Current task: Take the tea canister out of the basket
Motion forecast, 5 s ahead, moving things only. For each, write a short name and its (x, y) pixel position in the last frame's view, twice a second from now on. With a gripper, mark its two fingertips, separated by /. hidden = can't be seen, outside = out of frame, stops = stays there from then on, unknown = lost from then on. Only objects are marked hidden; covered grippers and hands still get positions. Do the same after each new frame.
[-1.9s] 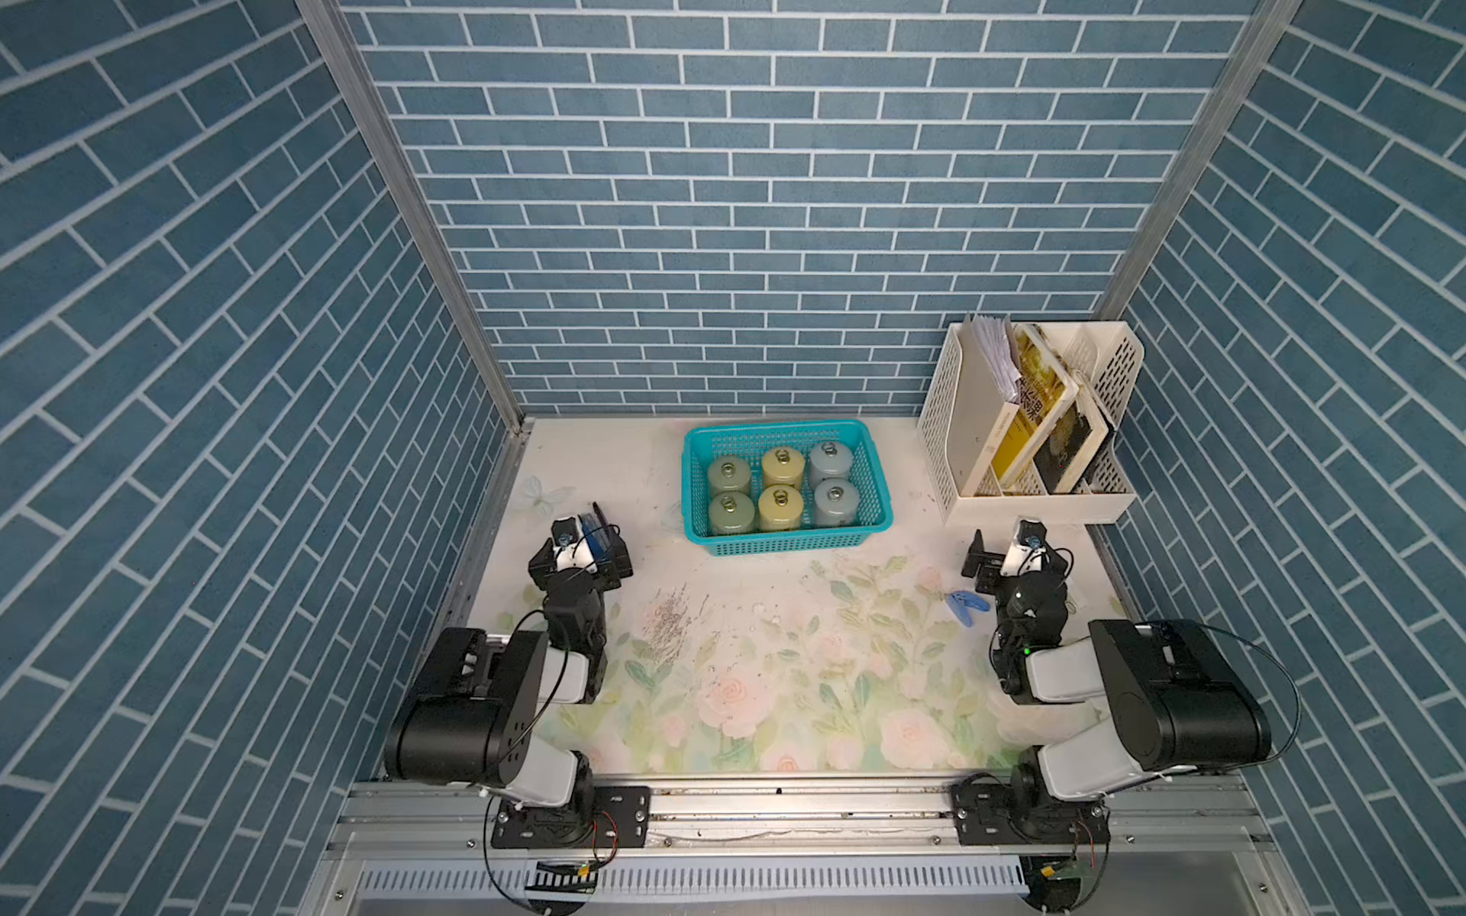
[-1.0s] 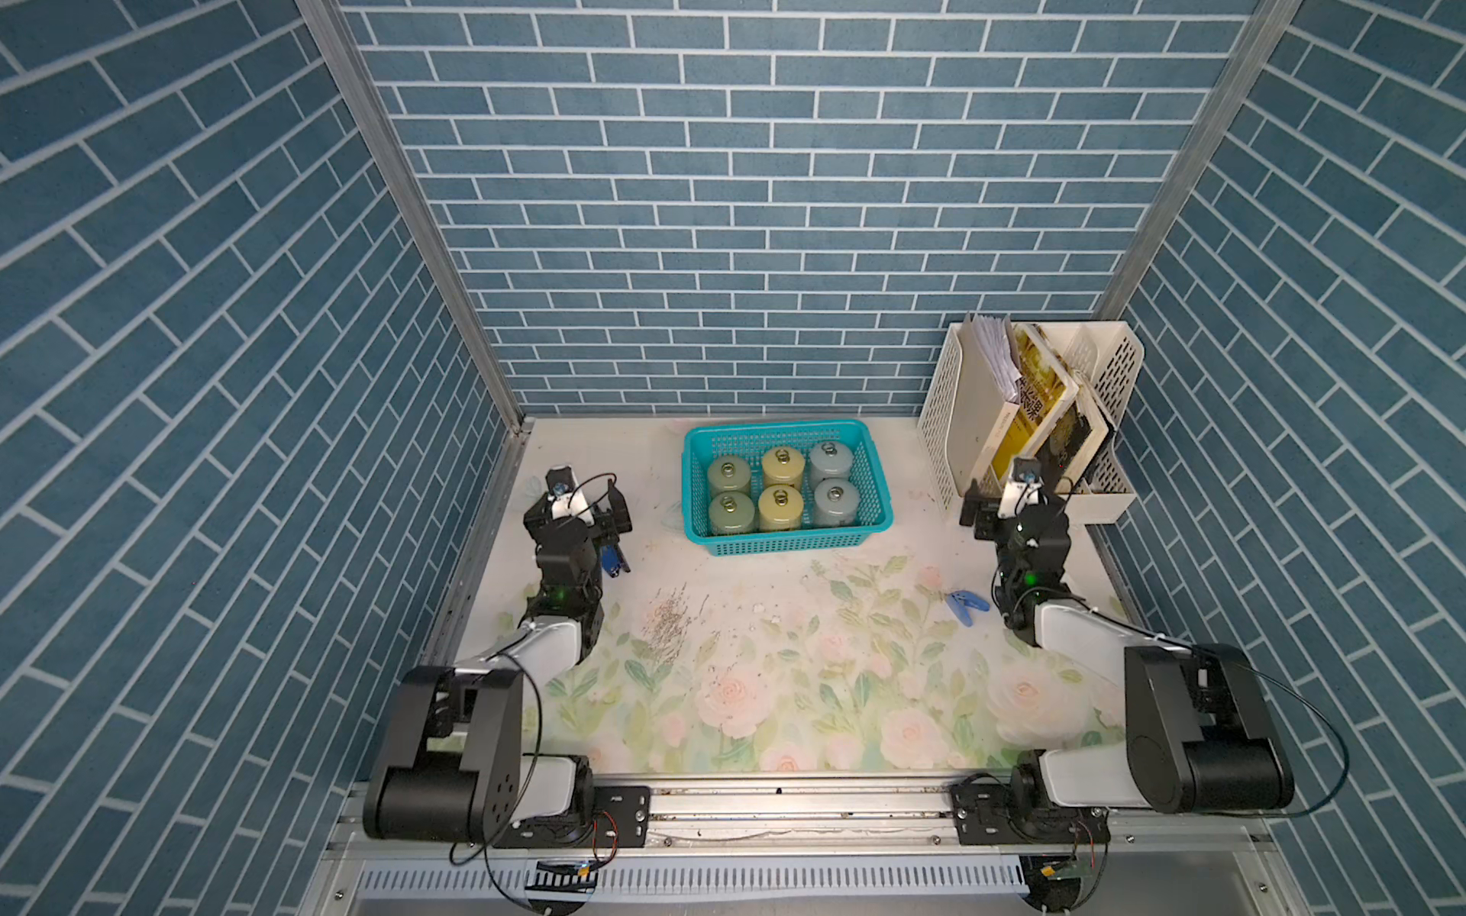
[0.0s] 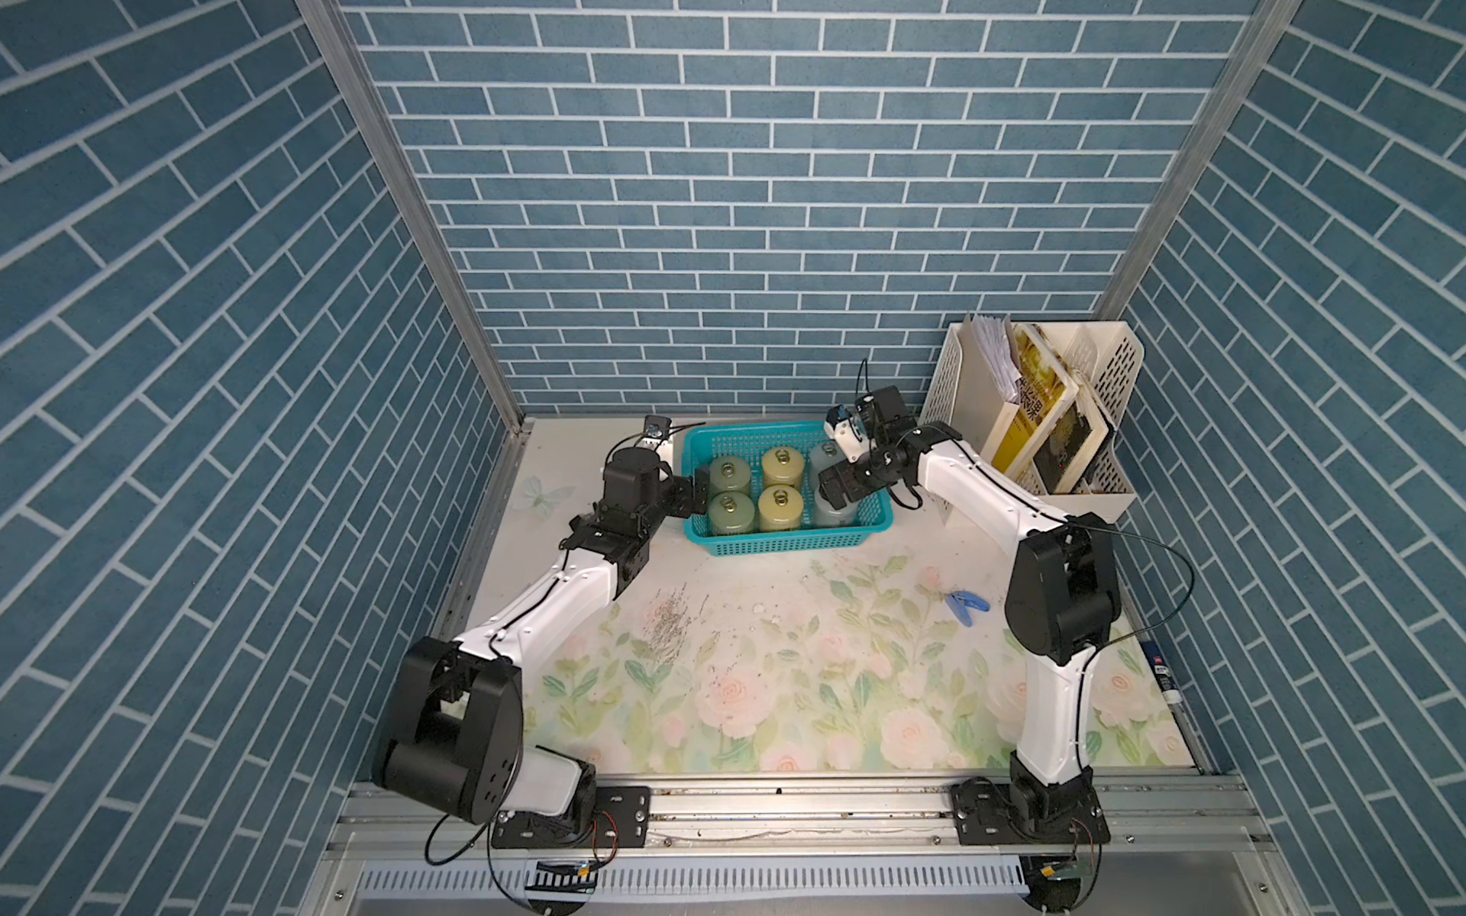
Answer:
blue-grey tea canister: (836, 502) (836, 502) (836, 502) (839, 484) (845, 486) (868, 570) (901, 589) stops
robot's left gripper: (649, 460)/(706, 469) (653, 461)/(709, 470) (655, 464)/(710, 472) (663, 461)/(717, 473) (695, 441)/(746, 463) (751, 457)/(793, 489) (792, 484)/(831, 517) (802, 485)/(840, 519) (802, 475)/(841, 509) (792, 462)/(835, 493) (738, 428)/(790, 444)
robot's right gripper: (821, 494)/(864, 472) (818, 512)/(859, 489) (817, 510)/(851, 491) (819, 506)/(854, 487) (817, 480)/(856, 454) (844, 578)/(880, 547) (883, 592)/(926, 576) (888, 599)/(932, 584) (888, 597)/(932, 583) (882, 576)/(935, 559) (851, 463)/(903, 444)

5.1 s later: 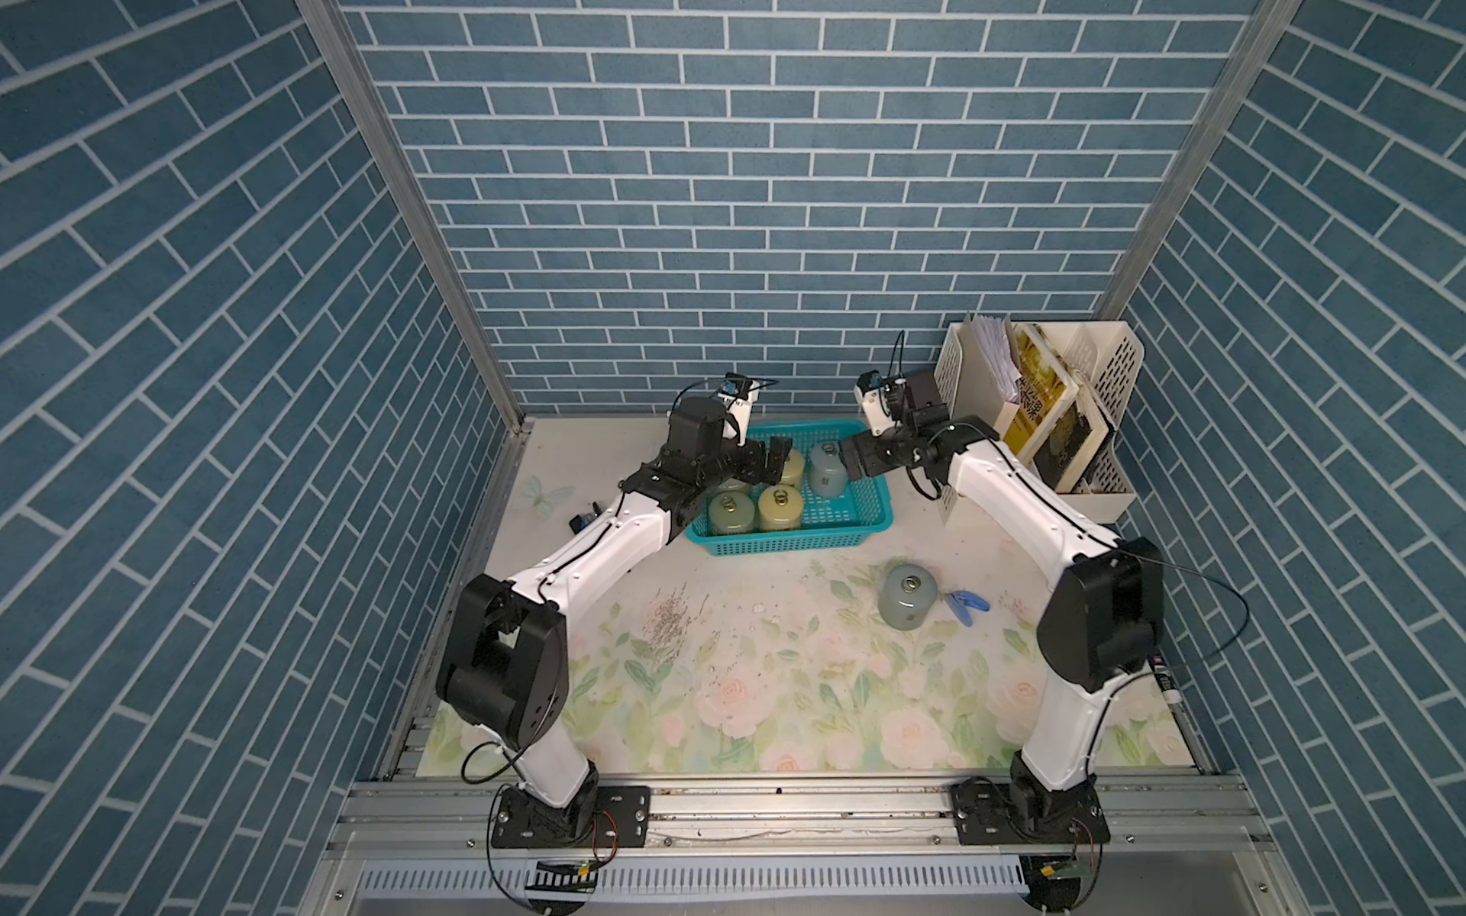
blue-grey tea canister: (829, 467) (829, 467) (829, 467) (829, 468) (830, 474) (844, 488) (836, 557) (843, 595) stops
robot's left gripper: (738, 427)/(789, 443) (736, 434)/(788, 446) (737, 446)/(787, 458) (737, 449)/(787, 461) (735, 447)/(786, 458) (735, 444)/(786, 459) (728, 451)/(779, 471) (738, 489)/(784, 510) stops
robot's right gripper: (843, 457)/(893, 438) (813, 448)/(857, 431) (808, 463)/(849, 445) (808, 465)/(843, 449) (812, 473)/(846, 457) (826, 470)/(863, 449) (812, 543)/(844, 507) (820, 604)/(853, 570) stops

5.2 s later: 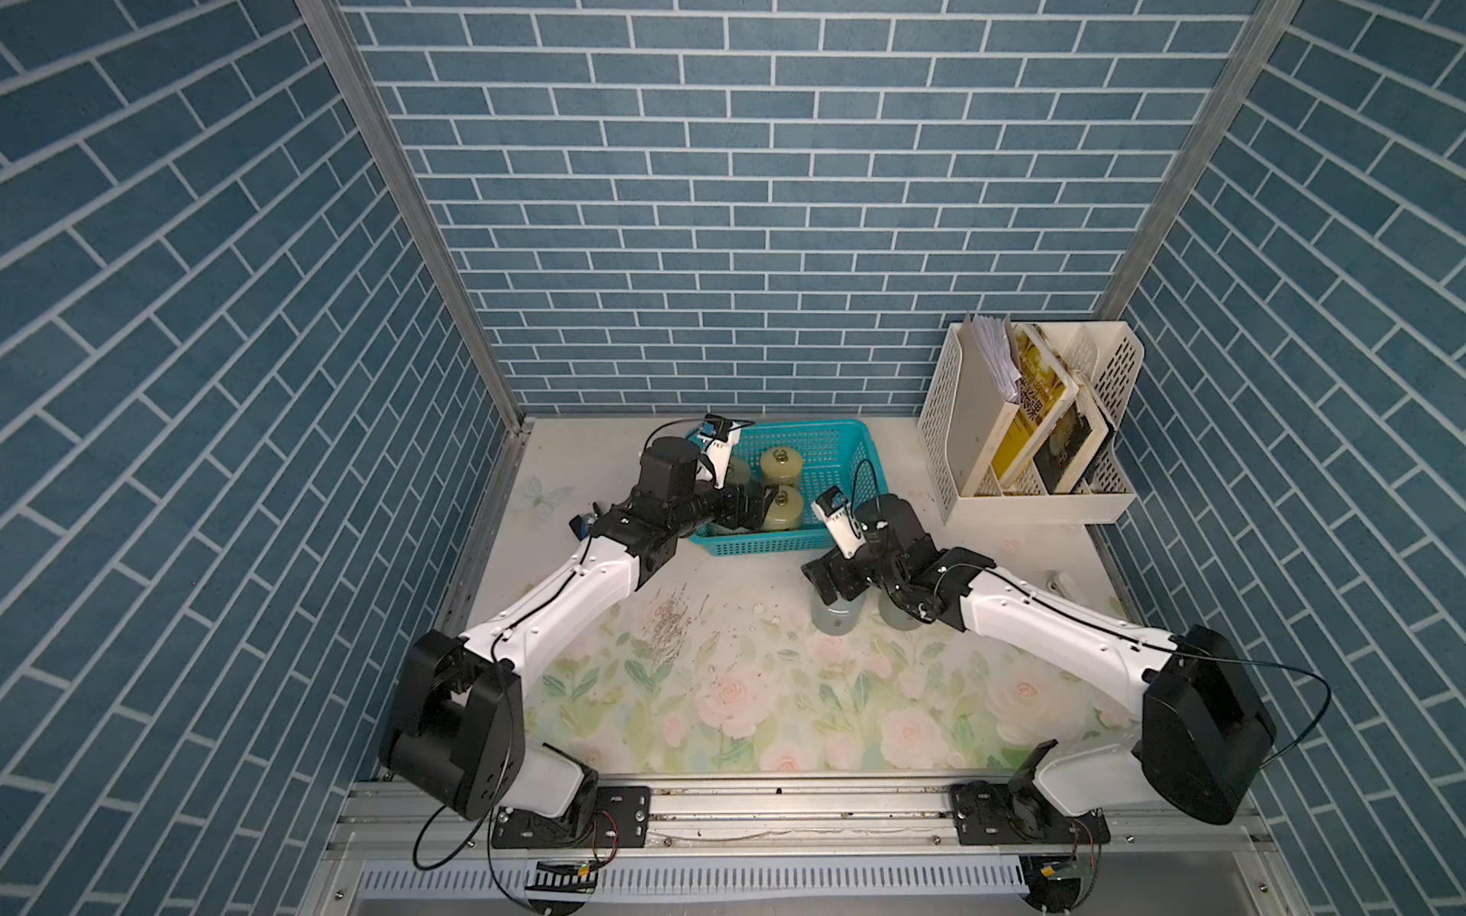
yellow tea canister: (781, 508) (781, 508) (781, 508) (781, 508) (783, 506) (783, 491) (769, 509) (750, 575) (754, 589) stops
robot's left gripper: (726, 472)/(775, 488) (680, 463)/(732, 469) (685, 480)/(735, 486) (684, 480)/(734, 485) (685, 481)/(735, 487) (678, 469)/(730, 477) (647, 460)/(704, 466) (647, 496)/(703, 505) (651, 515)/(705, 520) stops
robot's right gripper: (804, 569)/(850, 535) (765, 482)/(814, 458) (758, 502)/(804, 479) (757, 512)/(802, 489) (761, 514)/(799, 496) (771, 501)/(810, 483) (742, 504)/(775, 470) (737, 601)/(763, 562) stops

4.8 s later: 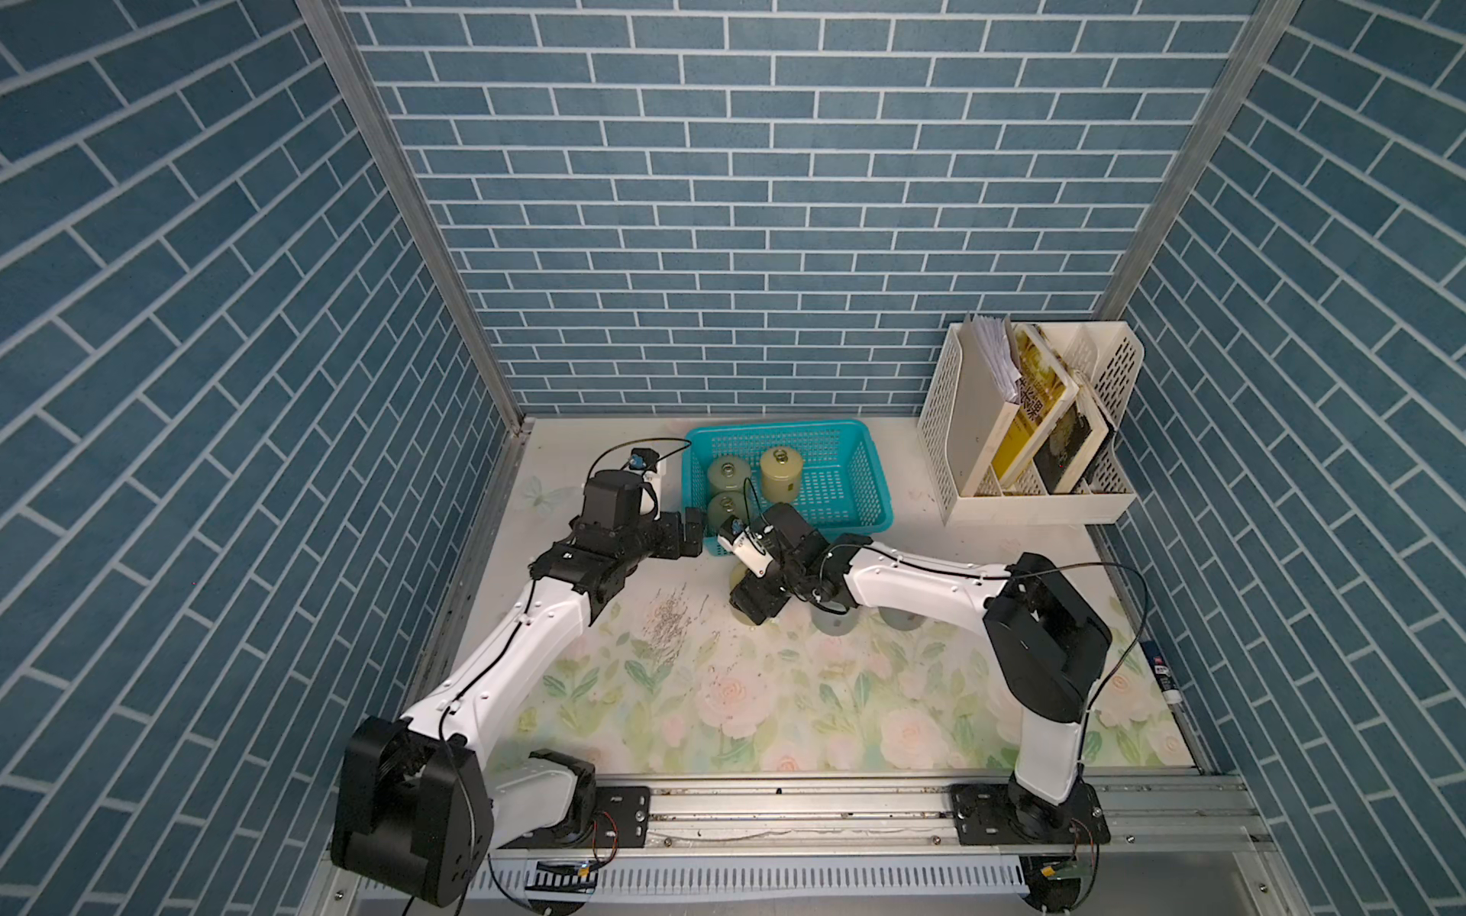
robot's left gripper: (650, 513)/(706, 517) (653, 513)/(709, 518) (661, 476)/(717, 480) (701, 480)/(753, 486) stops
robot's right gripper: (732, 602)/(763, 567) (727, 601)/(763, 560) (737, 537)/(779, 500) (779, 464)/(826, 442) (760, 455)/(803, 436) (756, 469)/(797, 450) (760, 480)/(797, 463) (765, 493)/(803, 476) (758, 458)/(796, 442) (756, 464)/(798, 447) (758, 472)/(794, 456)

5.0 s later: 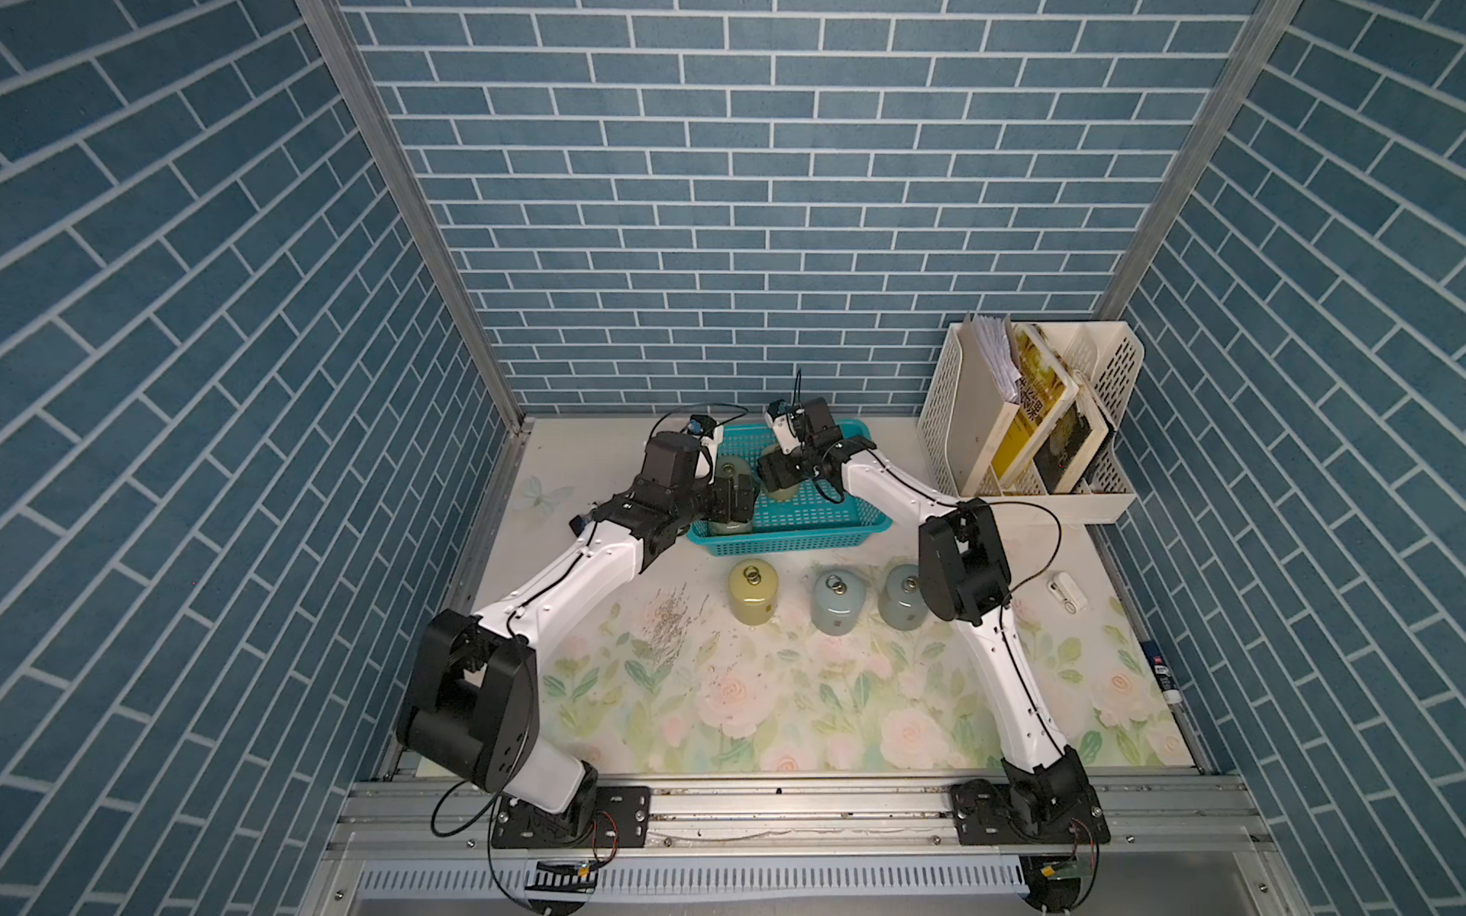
yellow tea canister: (781, 472) (791, 480) (831, 463) (884, 556) (921, 637) (925, 660) stops
robot's left gripper: (707, 481)/(758, 487) (719, 480)/(771, 490) (753, 471)/(800, 491) (816, 497)/(855, 535) (833, 524)/(868, 565) (829, 532)/(864, 572) (825, 532)/(861, 572) (818, 526)/(857, 565) (818, 504)/(859, 541) (716, 447)/(767, 458) (648, 468)/(702, 467)
robot's right gripper: (758, 472)/(794, 457) (768, 484)/(803, 468) (804, 463)/(847, 442) (855, 561)/(901, 532) (890, 632)/(938, 618) (900, 655)/(949, 650) (898, 650)/(948, 647) (898, 650)/(948, 646) (894, 627)/(952, 627) (828, 523)/(888, 513) (722, 479)/(772, 463)

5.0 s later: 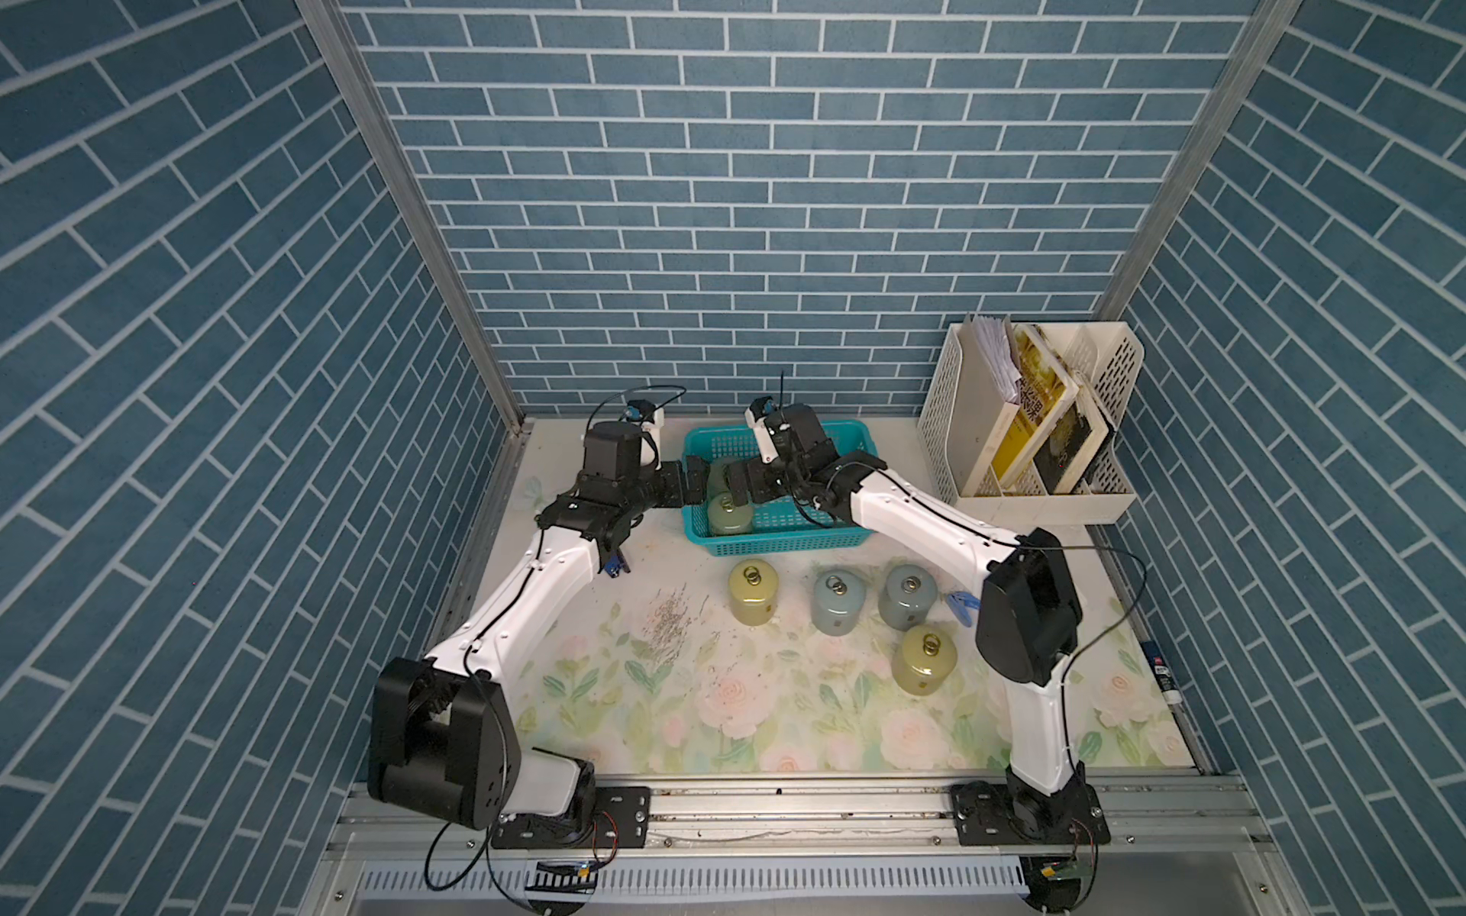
green tea canister: (731, 513) (731, 513) (731, 513) (731, 513) (765, 502) (813, 479) (828, 586) (842, 661) stops
robot's left gripper: (653, 467)/(707, 466) (630, 490)/(685, 482) (632, 491)/(686, 484) (639, 490)/(693, 484) (683, 498)/(733, 502) (730, 467)/(776, 484) (751, 489)/(792, 519) (765, 539)/(802, 573) (754, 539)/(795, 570) (742, 534)/(788, 561) (728, 511)/(778, 531)
robot's right gripper: (725, 478)/(775, 462) (707, 505)/(752, 489) (701, 517)/(745, 499) (709, 517)/(748, 501) (742, 501)/(782, 488) (786, 463)/(832, 445) (805, 594)/(843, 558) (826, 678)/(864, 643) (825, 668)/(867, 638) (824, 669)/(866, 642) (809, 644)/(862, 614)

